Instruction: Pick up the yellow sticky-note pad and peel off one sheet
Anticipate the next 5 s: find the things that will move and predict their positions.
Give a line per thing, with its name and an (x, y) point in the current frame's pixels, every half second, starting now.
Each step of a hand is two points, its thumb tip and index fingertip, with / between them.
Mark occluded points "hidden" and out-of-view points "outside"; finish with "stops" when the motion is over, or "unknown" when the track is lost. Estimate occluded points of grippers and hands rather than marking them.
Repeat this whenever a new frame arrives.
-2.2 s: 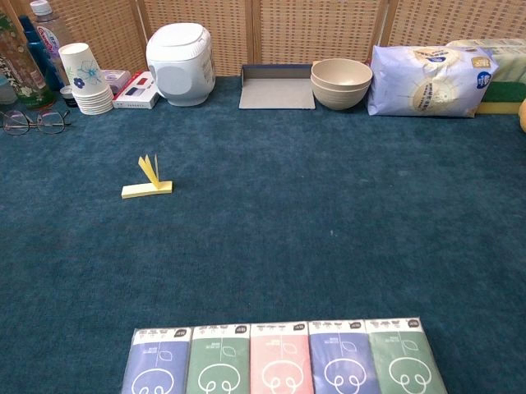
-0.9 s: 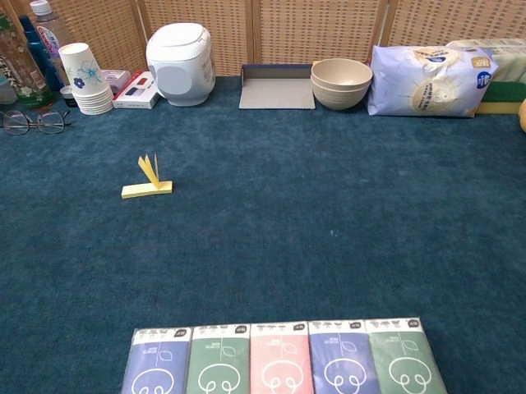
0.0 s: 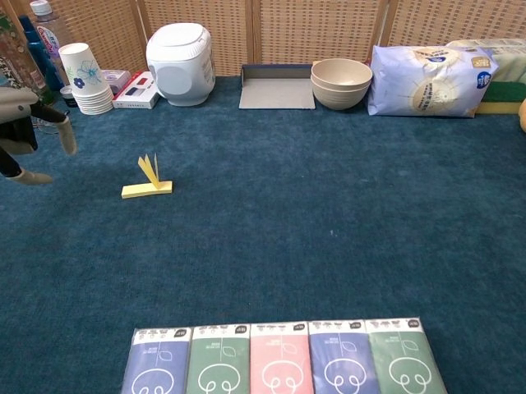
yellow sticky-note pad: (147, 190) (147, 190) (147, 190) (147, 190) (147, 190) (147, 190) (147, 189) (148, 186) (147, 187) (145, 189) (138, 163)
yellow sticky-note sheet: (154, 174) (154, 174) (154, 174) (154, 174) (154, 174) (154, 174) (152, 175) (155, 170) (152, 172) (149, 176) (139, 149)
left robot hand: (51, 180)/(71, 153) (90, 189)/(104, 166) (116, 189)/(127, 168) (128, 194)/(138, 175) (133, 198)/(141, 180) (137, 198)/(142, 182) (137, 197)/(138, 185) (136, 189)/(143, 176) (136, 192)/(142, 179) (135, 197)/(139, 184) (127, 170)/(132, 156)

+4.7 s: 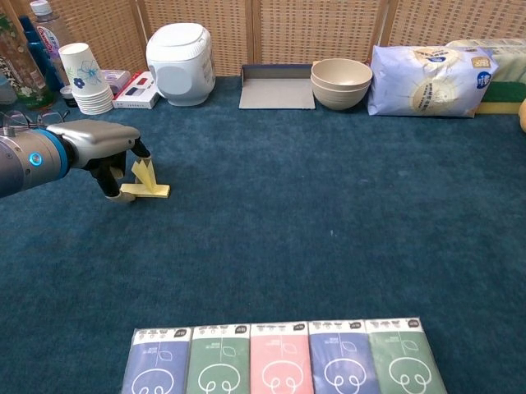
yellow sticky-note pad: (145, 190) (133, 145) (134, 131) (184, 128) (212, 130) (229, 128) (236, 134) (244, 144) (250, 147) stops
yellow sticky-note sheet: (148, 177) (132, 130) (130, 112) (180, 107) (211, 109) (231, 110) (240, 119) (249, 131) (255, 134) (258, 137) (256, 139)
left robot hand: (134, 198)/(138, 185) (122, 151)/(128, 136) (119, 135)/(134, 120) (166, 130)/(189, 112) (193, 131)/(219, 112) (211, 128)/(238, 109) (219, 133)/(247, 114) (227, 144)/(255, 124) (234, 146)/(259, 126) stops
right robot hand: outside outside outside (452, 112)/(435, 34) (414, 116)/(393, 56) (383, 124)/(358, 79) (358, 137)/(331, 96) (326, 146)/(299, 102) (303, 152)/(276, 113) (293, 155)/(267, 122) (290, 157)/(264, 127)

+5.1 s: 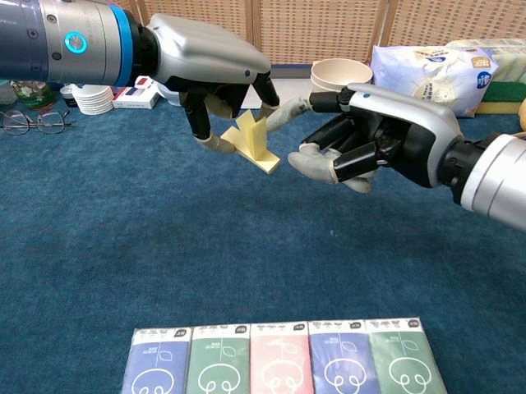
yellow sticky-note pad: (251, 150) (251, 154) (251, 152) (251, 153) (251, 157) (249, 160) (239, 165) (217, 169) (203, 160) (208, 173) (212, 186)
yellow sticky-note sheet: (256, 140) (256, 143) (260, 146) (263, 150) (269, 155) (272, 155) (273, 157) (290, 161) (331, 195) (350, 218) (350, 219)
left robot hand: (234, 149)/(257, 130) (235, 154)/(260, 133) (236, 151)/(255, 133) (235, 152)/(251, 138) (235, 156)/(250, 144) (233, 159)/(248, 148) (223, 167)/(238, 154) (202, 170)/(217, 158) (190, 161)/(203, 150) (184, 148)/(202, 129) (128, 129)/(150, 102)
right robot hand: (289, 158)/(264, 128) (287, 154)/(260, 123) (281, 159)/(257, 129) (281, 162)/(259, 138) (278, 160)/(265, 148) (277, 154)/(274, 150) (281, 151)/(278, 148) (297, 149)/(294, 146) (340, 149)/(325, 124) (388, 136)/(370, 87) (438, 119)/(425, 61)

